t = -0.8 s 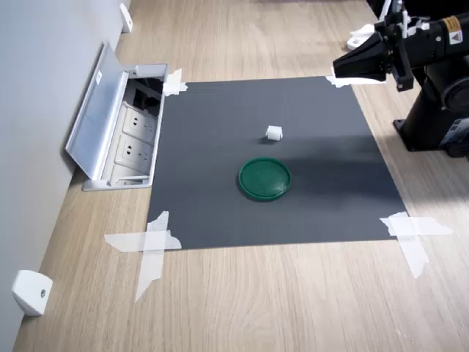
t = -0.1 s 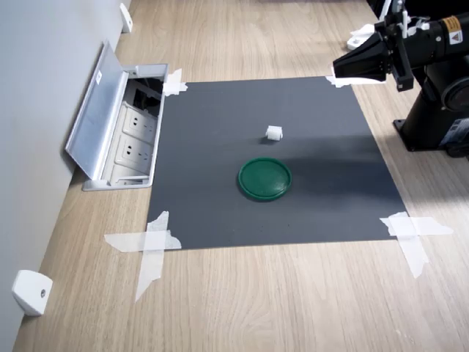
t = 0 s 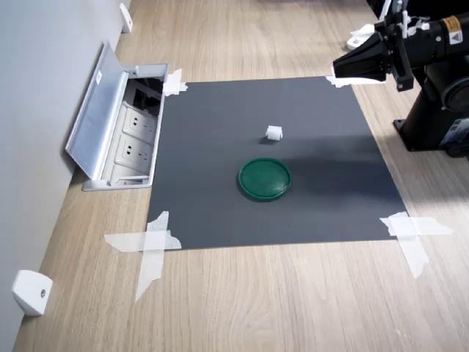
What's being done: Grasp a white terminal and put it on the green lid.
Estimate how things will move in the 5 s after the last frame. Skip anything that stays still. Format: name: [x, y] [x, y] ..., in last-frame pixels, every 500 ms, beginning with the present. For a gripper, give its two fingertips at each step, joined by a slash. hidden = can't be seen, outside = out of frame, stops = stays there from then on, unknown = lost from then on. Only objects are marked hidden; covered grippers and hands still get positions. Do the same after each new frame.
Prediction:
black robot gripper: [336, 76]/[333, 64] [336, 76]/[333, 64] [336, 65]/[333, 53] [323, 52]/[317, 41] [316, 68]/[308, 62] [304, 92]/[295, 81] [291, 116]/[279, 98] [278, 128]/[264, 107] [275, 128]/[263, 108] [276, 134]/[264, 114] [276, 129]/[263, 109]

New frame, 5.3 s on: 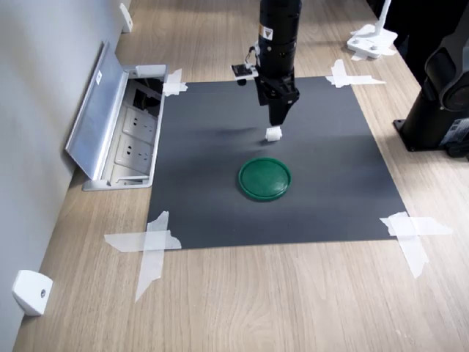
white terminal block: [273, 133] [273, 133] [273, 133] [273, 134] [274, 136] [275, 145] [270, 158] [266, 172] stops
black robot gripper: [276, 125]/[263, 105] [278, 123]/[265, 103] [281, 134]/[267, 114] [278, 144]/[265, 126] [277, 146]/[269, 136] [278, 154]/[269, 143] [274, 167]/[264, 156] [271, 181]/[259, 168] [269, 175]/[251, 157] [291, 78]/[282, 67] [336, 80]/[332, 67]

